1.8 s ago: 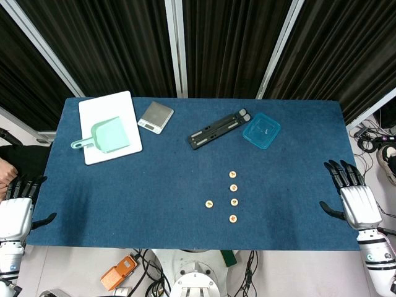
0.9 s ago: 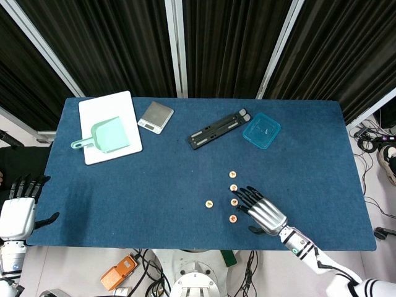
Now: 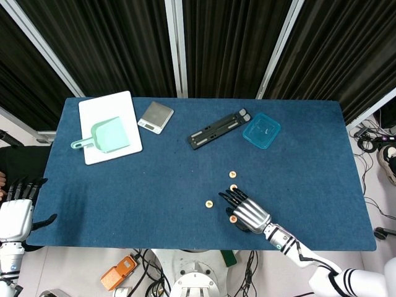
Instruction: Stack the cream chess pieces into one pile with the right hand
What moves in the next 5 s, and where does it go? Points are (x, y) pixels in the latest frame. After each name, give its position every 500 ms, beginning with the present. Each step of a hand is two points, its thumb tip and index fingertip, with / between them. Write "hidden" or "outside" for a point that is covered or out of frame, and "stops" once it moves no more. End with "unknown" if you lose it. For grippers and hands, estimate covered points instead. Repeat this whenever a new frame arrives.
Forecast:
cream round chess piece: (233, 218) (222, 209) (213, 204) (210, 203) (209, 204) (209, 204) (209, 204) (209, 204) (209, 204) hidden hidden
cream round chess piece: hidden hidden hidden hidden hidden (234, 202) (234, 202) (223, 203) (212, 204) (209, 204) (209, 204)
right robot hand: (235, 223)/(230, 215) (224, 213)/(218, 205) (216, 208)/(210, 200) (212, 208)/(206, 200) (213, 207)/(206, 198) (230, 207)/(223, 197) (236, 207)/(230, 198) (226, 208)/(219, 199) (214, 208)/(208, 200) stops

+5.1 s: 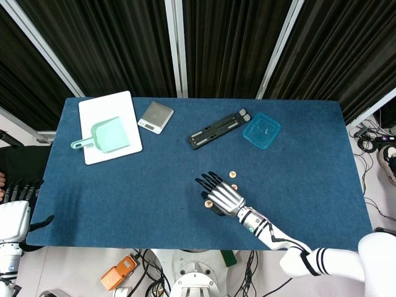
cream round chess piece: (233, 187) (233, 187) (233, 187) (231, 188) (219, 197) (210, 203) stops
right robot hand: (212, 208)/(205, 199) (236, 192)/(230, 182) (236, 192)/(231, 183) (234, 193)/(229, 185) (222, 201)/(216, 193) (213, 207)/(207, 199) (213, 207)/(206, 199) (215, 205)/(208, 195) (230, 188)/(224, 178) (237, 179)/(232, 169) (235, 179)/(231, 171)

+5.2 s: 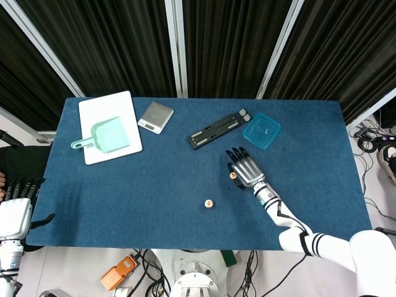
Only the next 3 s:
cream round chess piece: (233, 176) (224, 184) (212, 201) (210, 202) stops
right robot hand: (235, 180)/(231, 171) (226, 189)/(222, 179) (215, 206)/(209, 197) (213, 207)/(206, 199) (212, 207)/(205, 199) (212, 208)/(203, 197) (254, 184)/(243, 160)

